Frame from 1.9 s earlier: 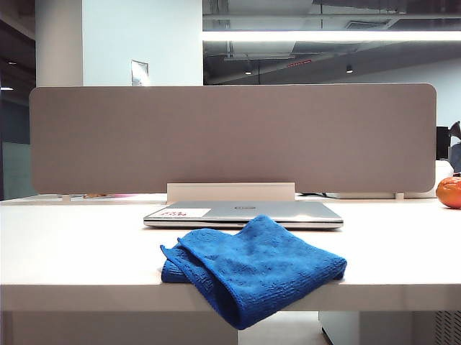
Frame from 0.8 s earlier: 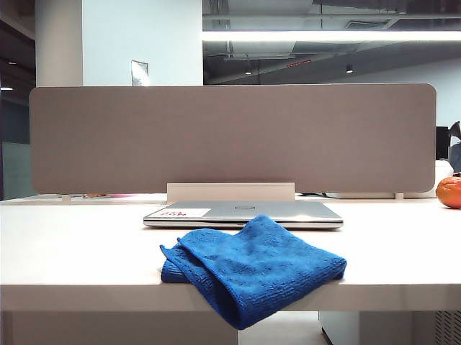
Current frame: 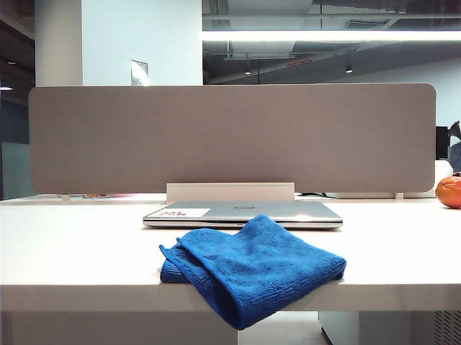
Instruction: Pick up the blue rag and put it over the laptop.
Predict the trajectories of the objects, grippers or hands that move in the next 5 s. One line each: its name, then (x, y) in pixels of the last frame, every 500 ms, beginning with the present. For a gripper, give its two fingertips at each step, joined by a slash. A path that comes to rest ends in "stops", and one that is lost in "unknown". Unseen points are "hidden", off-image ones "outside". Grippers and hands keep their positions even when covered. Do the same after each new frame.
robot's left gripper: outside outside outside (60, 69)/(61, 69) (125, 154)/(126, 153) (144, 197)/(164, 188) (149, 218)/(169, 209) (149, 223)/(196, 201) (180, 232)/(227, 212) (169, 252)/(218, 237) (188, 256)/(229, 246)

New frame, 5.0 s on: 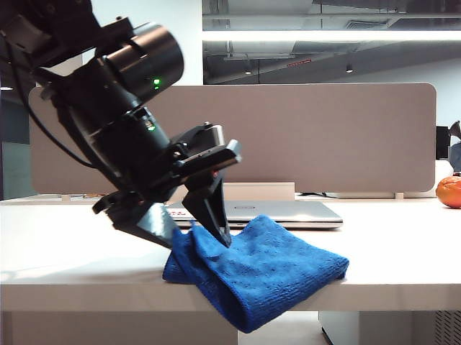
blue rag: (254, 268) (261, 262) (275, 219) (268, 157) (240, 165) (253, 181) (246, 201) stops
robot's left gripper: (190, 256)/(229, 247) (213, 265)/(222, 264) (245, 209)/(247, 209) (259, 116)/(261, 115) (232, 129)/(234, 128) (250, 143)/(252, 143) (202, 189)/(225, 185) (169, 143)/(173, 143) (145, 109)/(145, 109) (86, 129)/(87, 129) (45, 98)/(46, 98)

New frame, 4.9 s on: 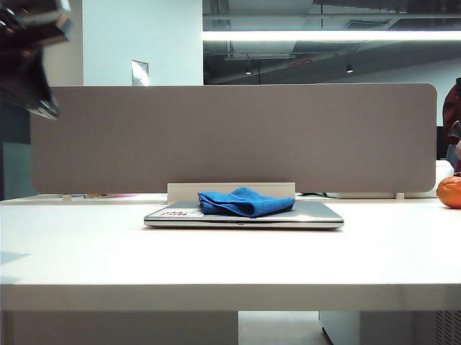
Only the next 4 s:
robot's left gripper: (54, 113)/(56, 113) (17, 84)/(18, 84) outside outside outside outside outside outside outside

